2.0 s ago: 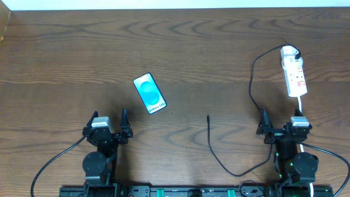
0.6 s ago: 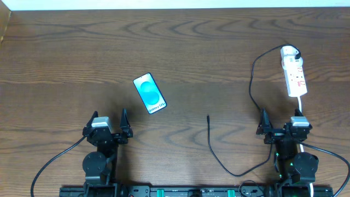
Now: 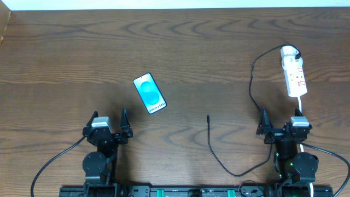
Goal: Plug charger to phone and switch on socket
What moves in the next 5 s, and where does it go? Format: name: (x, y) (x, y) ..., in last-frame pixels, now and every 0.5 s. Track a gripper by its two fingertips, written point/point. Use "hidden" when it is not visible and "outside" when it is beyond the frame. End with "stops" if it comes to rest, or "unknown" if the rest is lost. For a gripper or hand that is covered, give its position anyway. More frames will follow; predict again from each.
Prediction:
robot's left gripper: (99, 113)/(124, 110) (99, 113)/(124, 110) (99, 113)/(124, 110) (99, 113)/(124, 110) (99, 113)/(124, 110) (100, 113)/(124, 111) (95, 106)/(121, 104) (95, 85)/(121, 79) (101, 87)/(124, 79) (99, 88)/(122, 77) (121, 81)/(142, 71)

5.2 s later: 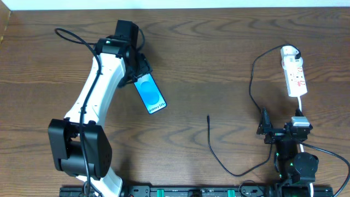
robot's left gripper: (127, 81)/(144, 72) (136, 83)/(159, 71) (136, 94)/(158, 81) (137, 98)/(158, 84) (138, 99)/(159, 86) (138, 97)/(159, 85) (138, 98)/(159, 86) (139, 101)/(159, 89) stops

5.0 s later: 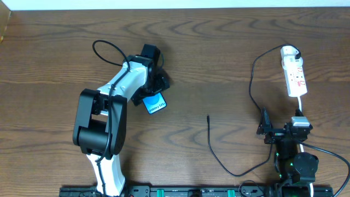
blue-screen smartphone: (150, 94) (150, 94) (150, 94) (150, 94) (150, 94) (150, 94) (150, 93) (149, 93) (149, 92) (157, 87) (168, 80)
robot's left gripper: (141, 102)/(161, 90) (141, 102)/(161, 90) (141, 102)/(161, 89) (141, 100)/(158, 90) (142, 100)/(157, 90) (142, 99)/(157, 90) (142, 100)/(157, 90) (142, 100)/(156, 91) (141, 97)/(156, 87) (147, 95)/(161, 84) (166, 86)/(175, 72)

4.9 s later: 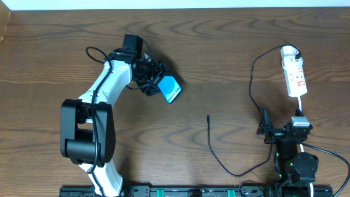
blue-screen smartphone: (164, 84) (175, 74) (176, 72) (176, 71) (177, 71) (177, 71) (177, 71) (177, 71) (176, 70) (175, 67) (175, 65)
robot's left gripper: (161, 89)/(172, 75) (173, 82)/(178, 63) (174, 80)/(175, 60) (175, 79)/(176, 59) (176, 79)/(177, 58) (176, 79)/(177, 58) (176, 79)/(177, 58) (176, 79)/(177, 58) (174, 79)/(176, 59) (173, 73)/(176, 55) (173, 71)/(176, 54)

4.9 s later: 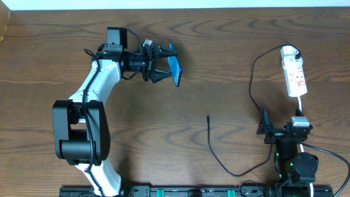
blue-screen smartphone: (175, 65) (175, 65) (175, 65) (175, 65) (174, 64) (172, 64) (177, 63) (183, 62) (190, 64) (194, 66) (201, 56)
robot's left gripper: (173, 71)/(176, 54) (173, 71)/(176, 54) (173, 71)/(176, 54) (173, 71)/(176, 54) (172, 71)/(176, 54) (167, 71)/(171, 53) (170, 69)/(173, 51) (180, 69)/(183, 50) (188, 72)/(192, 53) (191, 73)/(195, 55) (191, 72)/(195, 52)
robot's right gripper: (264, 109)/(295, 109) (278, 101)/(312, 104) (303, 85)/(344, 92) (259, 46)/(291, 39) (229, 44)/(246, 36) (195, 58)/(209, 53) (184, 64)/(202, 61) (184, 65)/(203, 62) (186, 65)/(201, 63) (190, 65)/(194, 64) (195, 61)/(195, 61)

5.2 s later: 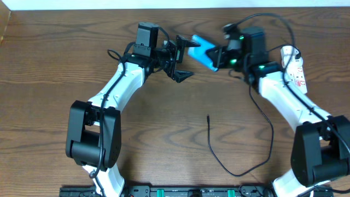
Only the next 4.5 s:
blue-screen smartphone: (204, 53) (211, 41) (203, 37) (194, 43) (193, 44) (192, 45) (181, 46) (164, 48) (160, 56) (160, 59)
robot's left gripper: (194, 72)/(199, 46) (193, 63)/(197, 37) (187, 51)/(191, 26) (188, 50)/(189, 25) (188, 42)/(188, 34) (188, 38)/(188, 37) (186, 38)/(186, 37) (162, 36)/(162, 35) (162, 45)/(162, 44) (162, 45)/(162, 45)
robot's right gripper: (206, 53)/(206, 53) (214, 41)/(214, 41) (208, 37)/(208, 37) (196, 43)/(196, 43) (195, 44)/(195, 44) (195, 45)/(195, 45) (193, 31)/(194, 56) (215, 24)/(217, 43) (226, 15)/(230, 32) (221, 30)/(242, 44)

